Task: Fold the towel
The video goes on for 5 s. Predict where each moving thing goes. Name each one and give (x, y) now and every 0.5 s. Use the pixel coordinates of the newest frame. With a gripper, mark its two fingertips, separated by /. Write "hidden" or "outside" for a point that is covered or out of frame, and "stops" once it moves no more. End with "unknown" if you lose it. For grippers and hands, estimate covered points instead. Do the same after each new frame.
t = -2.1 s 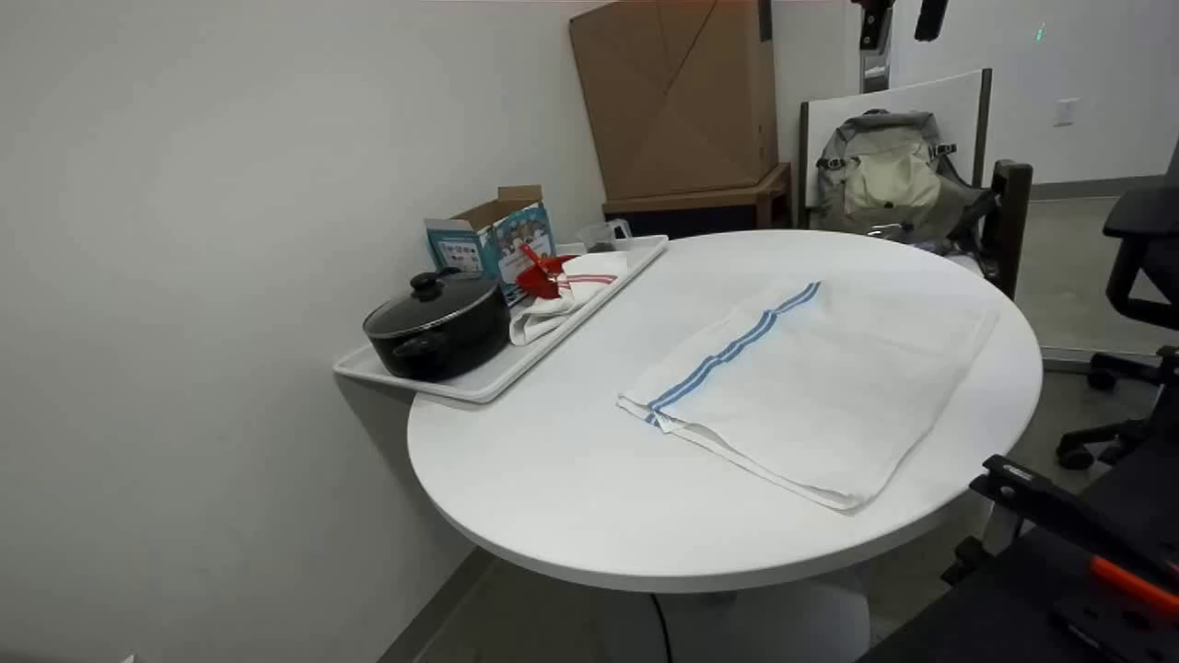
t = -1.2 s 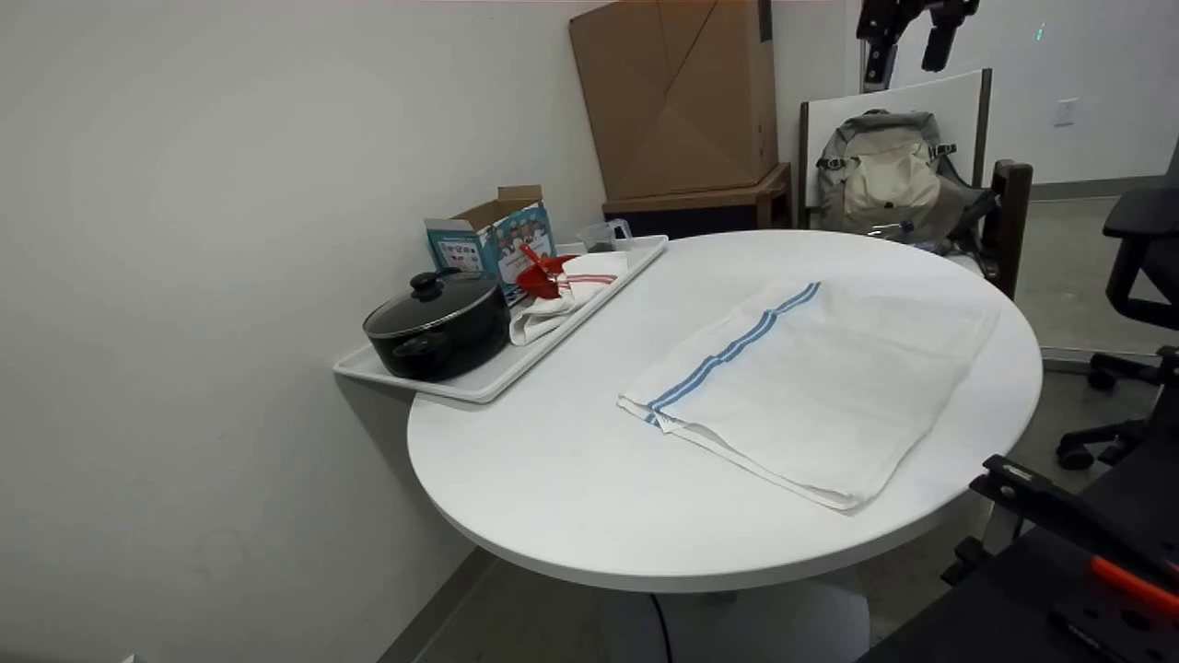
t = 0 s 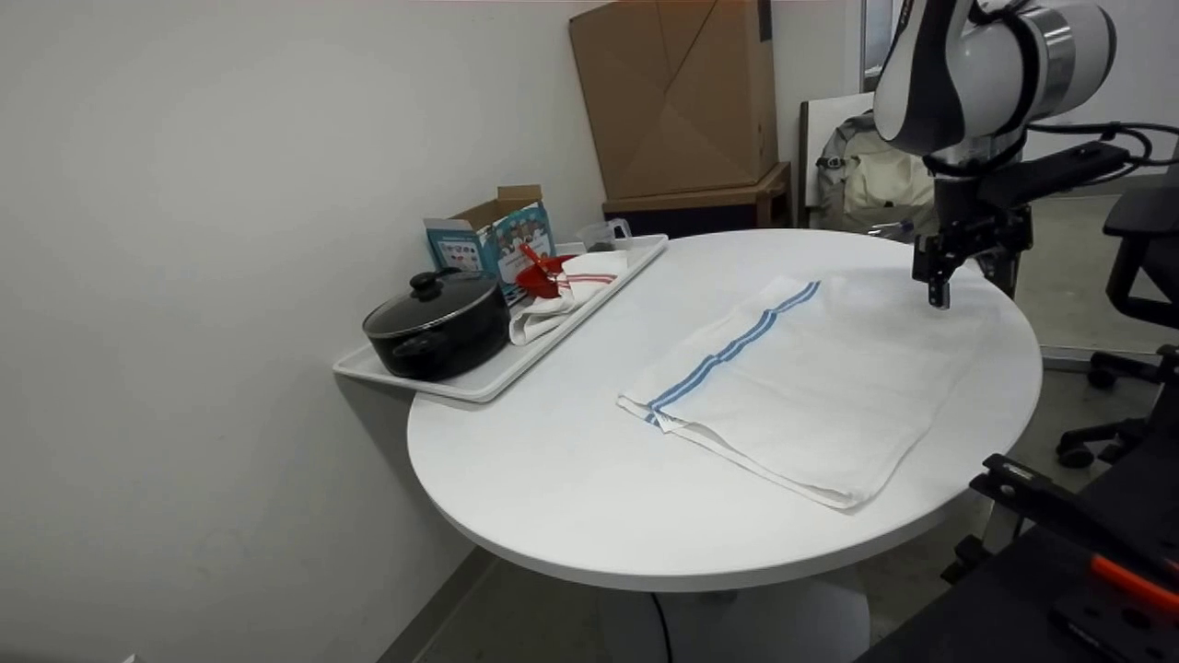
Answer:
white towel with blue stripes: (822, 381) (822, 381) (853, 373) (862, 372) (857, 375) (851, 378) (852, 387) (854, 402) stops
gripper: (1002, 287)/(945, 308) (1028, 301)/(972, 318) (1024, 306)/(1001, 312) (1024, 307)/(1018, 308) (944, 317)/(940, 319) (882, 300)/(878, 302) (897, 313)/(895, 316) (930, 343)/(932, 347) (924, 329)/(942, 356) (905, 308)/(917, 358) (885, 313)/(887, 366)

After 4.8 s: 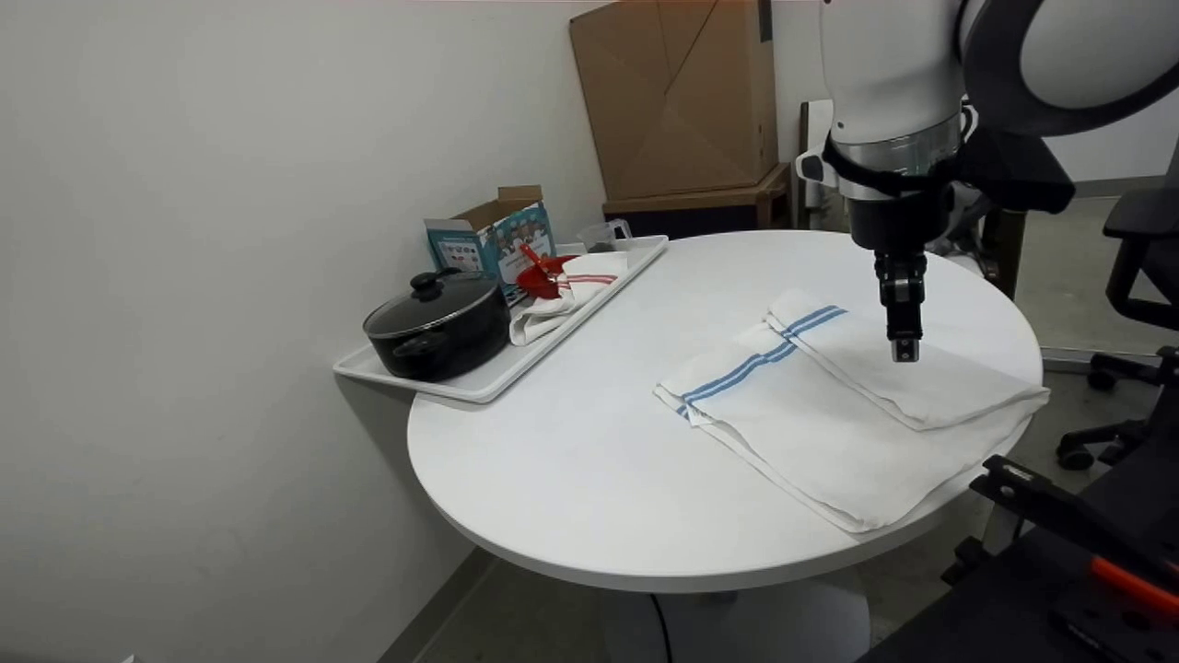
gripper: (897, 306)/(902, 358) (853, 326)/(847, 382) (793, 342)/(782, 404) (740, 340)/(715, 399) (666, 305)/(630, 353) (640, 317)/(606, 364) (655, 340)/(621, 388) (670, 326)/(634, 371) (689, 342)/(648, 384) (688, 353)/(661, 379) (697, 330)/(654, 371)

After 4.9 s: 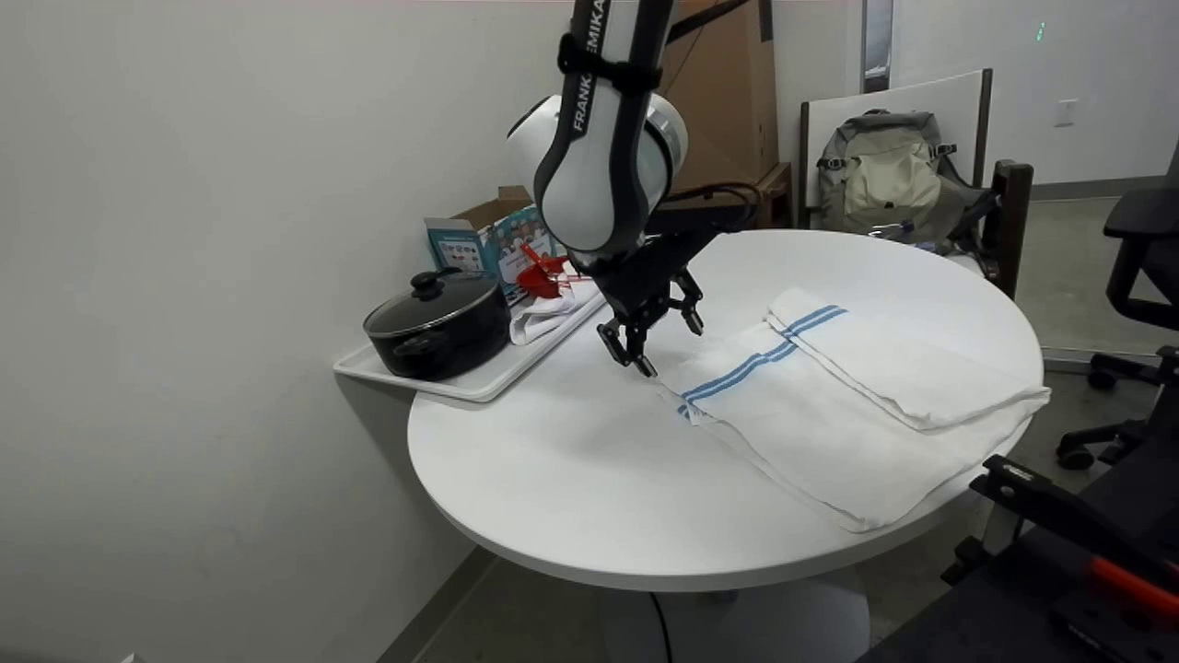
white towel with blue stripes: (855, 409) (855, 409) (855, 409) (855, 409) (857, 408) (851, 406) (818, 405) (756, 408) (691, 413) (674, 410) (689, 396)
gripper: (696, 334)/(655, 373) (704, 327)/(659, 368) (706, 342)/(658, 381) (707, 353)/(658, 390) (701, 372)/(661, 400) (684, 381)/(672, 389) (664, 375)/(662, 377) (616, 364)/(614, 365) (550, 338)/(547, 339) (561, 328)/(558, 330) (636, 302)/(634, 303)

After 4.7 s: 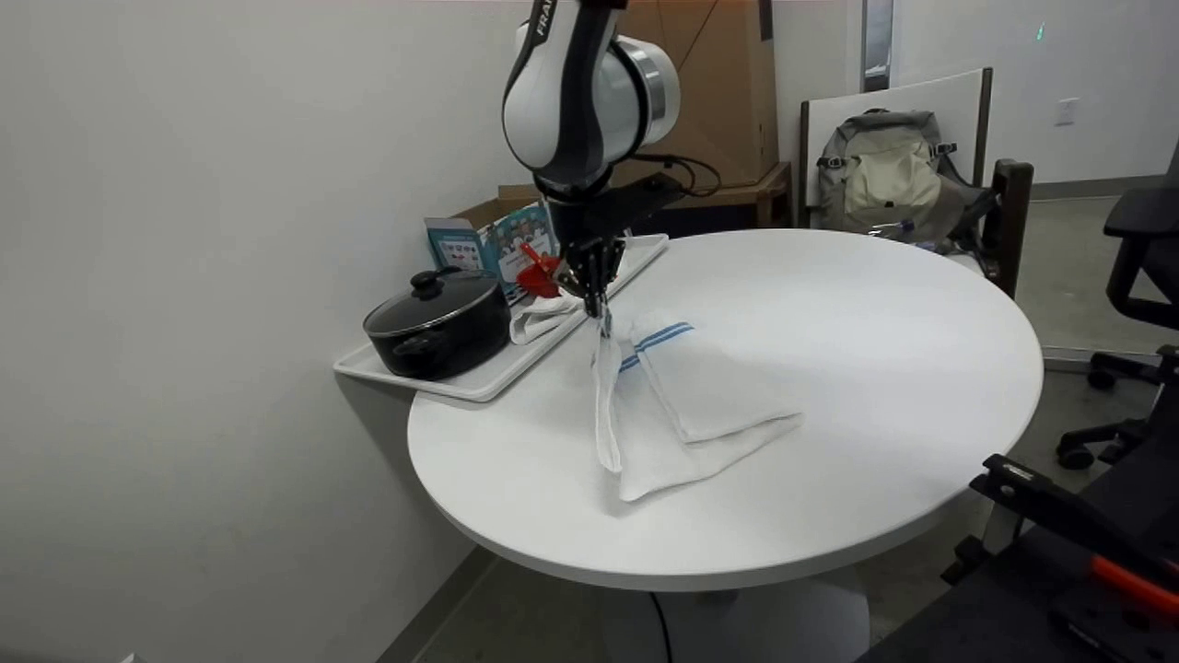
white towel with blue stripes: (682, 405) (696, 389) (711, 372) stops
gripper: (599, 316)/(597, 317) (663, 294)/(662, 296) (719, 294)/(718, 296) (744, 301)/(733, 310) (753, 287)/(723, 312) (722, 304)/(687, 333) (682, 338)/(656, 378) (697, 353)/(686, 402) (703, 355)/(700, 409) (700, 354)/(700, 412) (706, 369)/(706, 428)

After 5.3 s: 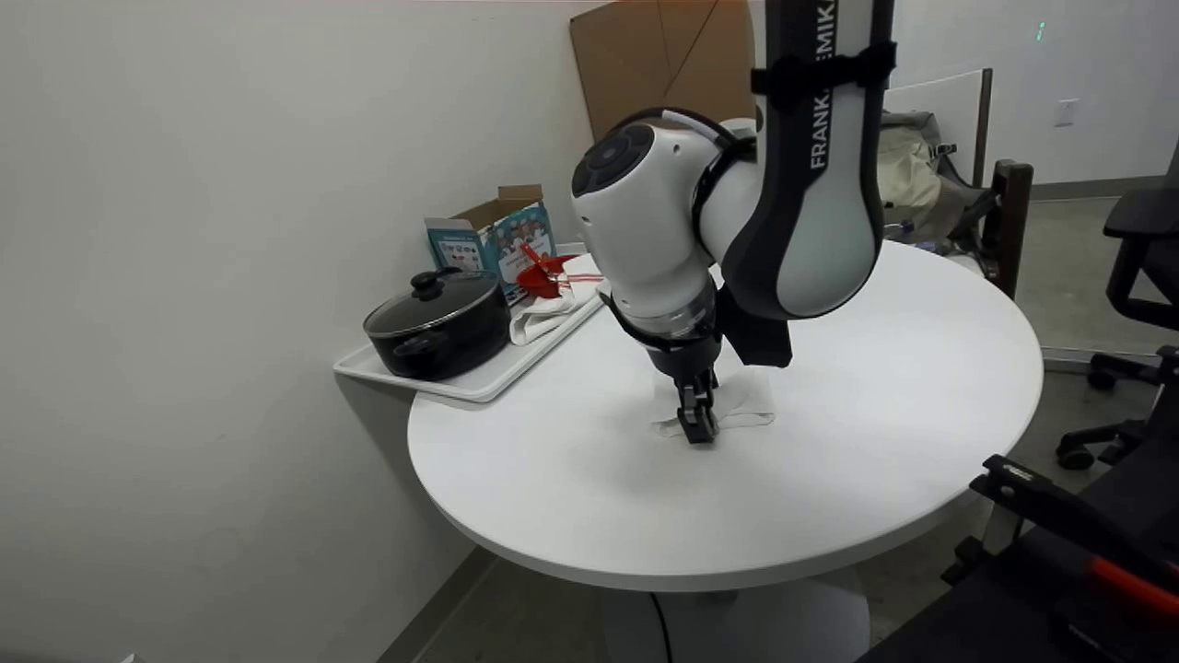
white towel with blue stripes: (713, 367) (713, 367) (708, 378) (691, 377) (656, 341) (640, 325) (654, 344) (679, 338) (700, 322) (711, 311) (711, 313)
gripper: (707, 389)/(708, 436) (706, 407)/(706, 420) (698, 420)/(698, 424) (677, 410)/(677, 413) (622, 317)/(621, 319) (601, 280)/(600, 283) (632, 315)/(631, 317) (680, 319)/(678, 320) (702, 303)/(700, 305) (728, 282)/(715, 294) (744, 266)/(712, 292)

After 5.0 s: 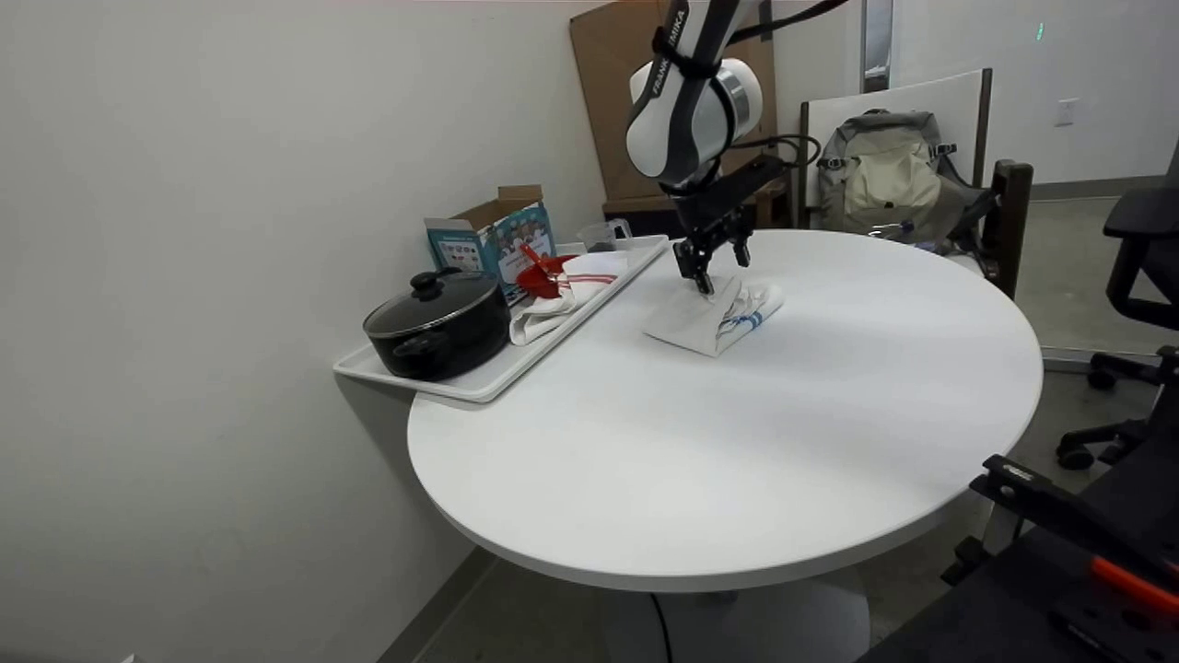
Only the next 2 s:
gripper: (744, 266)/(712, 292) (747, 258)/(711, 286) (720, 229)/(678, 256) (755, 259)/(702, 288) (813, 257)/(756, 289)

